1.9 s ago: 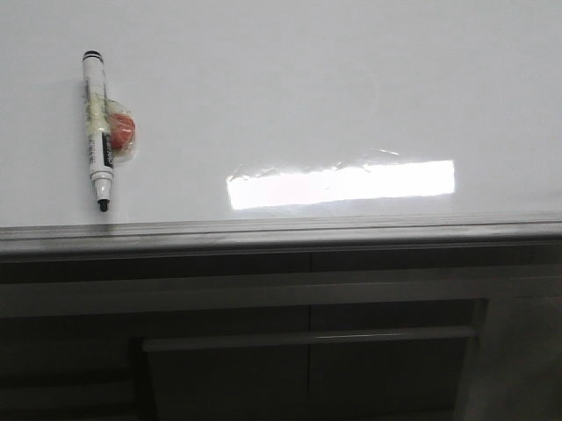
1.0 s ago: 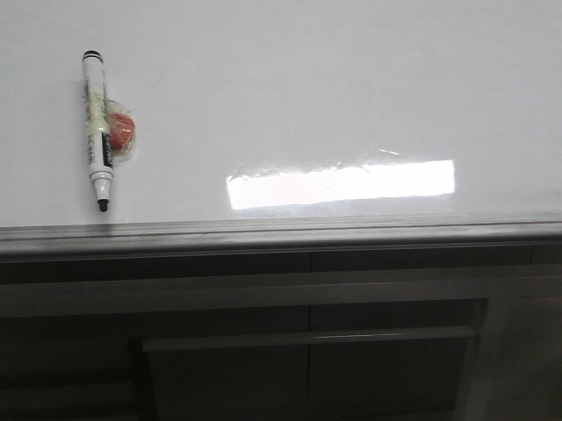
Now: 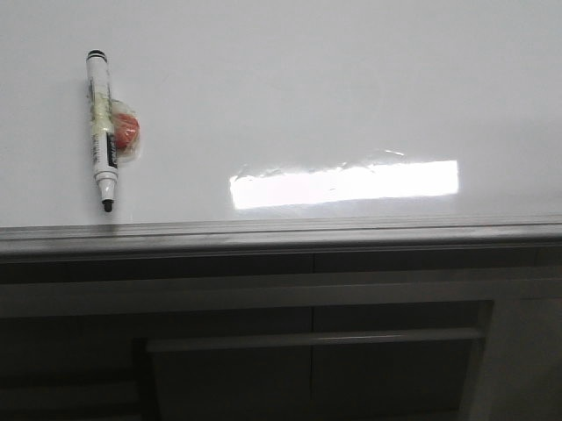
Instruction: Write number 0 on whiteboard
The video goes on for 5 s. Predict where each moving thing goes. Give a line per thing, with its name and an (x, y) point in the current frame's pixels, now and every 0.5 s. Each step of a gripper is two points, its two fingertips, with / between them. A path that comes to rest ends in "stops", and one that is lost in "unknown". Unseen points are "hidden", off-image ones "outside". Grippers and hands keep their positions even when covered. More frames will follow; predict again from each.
white marker with taped red magnet: (100, 130) (100, 130) (100, 130) (100, 130) (105, 106) (105, 12) (35, 14) (34, 19) (27, 27) (25, 36) (62, 31)
left gripper: outside (0, 114)/(12, 88) (45, 150)/(78, 128) (88, 182)/(131, 166) (92, 168)/(115, 162) (77, 93)/(97, 90) (0, 92)/(9, 91) (0, 95)/(7, 94) (0, 108)/(0, 106) (0, 124)/(0, 121) (0, 128)/(0, 125)

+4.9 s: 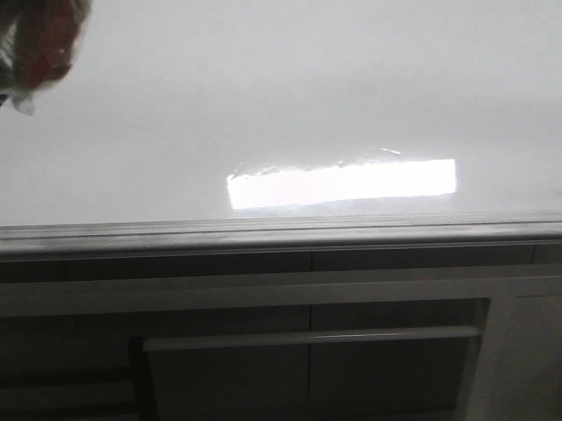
white marker with taped red magnet: (25, 39) (211, 2) (329, 2) (312, 5) (272, 28) (271, 41) (261, 53) (257, 80) (284, 97) (324, 89) (330, 87)
right gripper: outside outside outside outside (261, 13)/(270, 19) (258, 28)/(267, 34) (248, 43)/(258, 49) (244, 69)/(255, 72) (270, 87)/(282, 89) (312, 80)/(323, 82) (317, 76)/(328, 79)

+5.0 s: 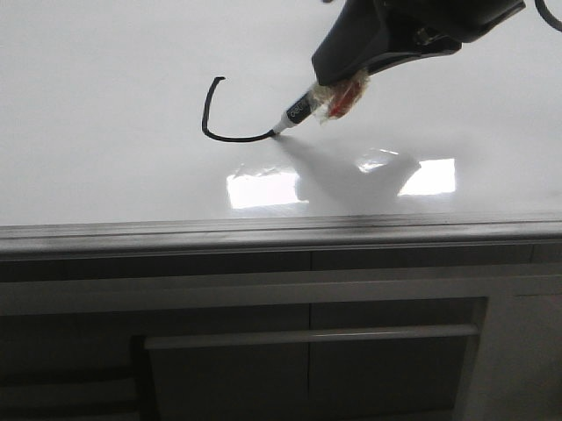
white marker with taped red magnet: (330, 87) (332, 60) (323, 44) (313, 31) (287, 31) (268, 33) (230, 13) hidden hidden hidden hidden
right gripper: (317, 76)/(328, 79) (321, 49)/(331, 53) (313, 32)/(324, 37) (303, 19)/(313, 24) (276, 18)/(286, 24) (256, 21)/(267, 26) outside outside outside outside outside

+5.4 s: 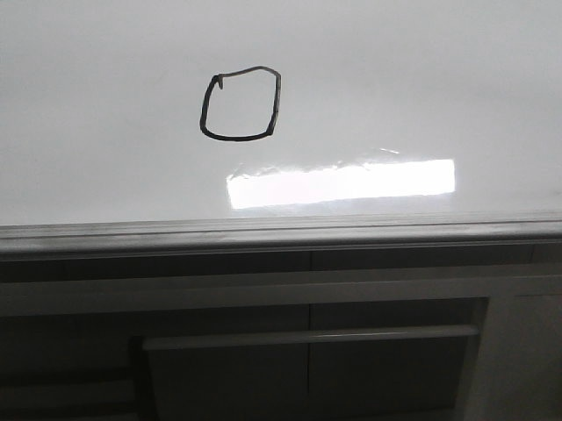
white marker with taped red magnet: hidden hidden hidden (81, 7) (90, 24) (102, 46) (112, 64) stops
left gripper: outside outside outside (69, 21)/(93, 13) (78, 42)/(103, 34) (90, 69)/(116, 61) (97, 90)/(128, 80) (85, 87)/(139, 69) (54, 50)/(119, 25) outside outside

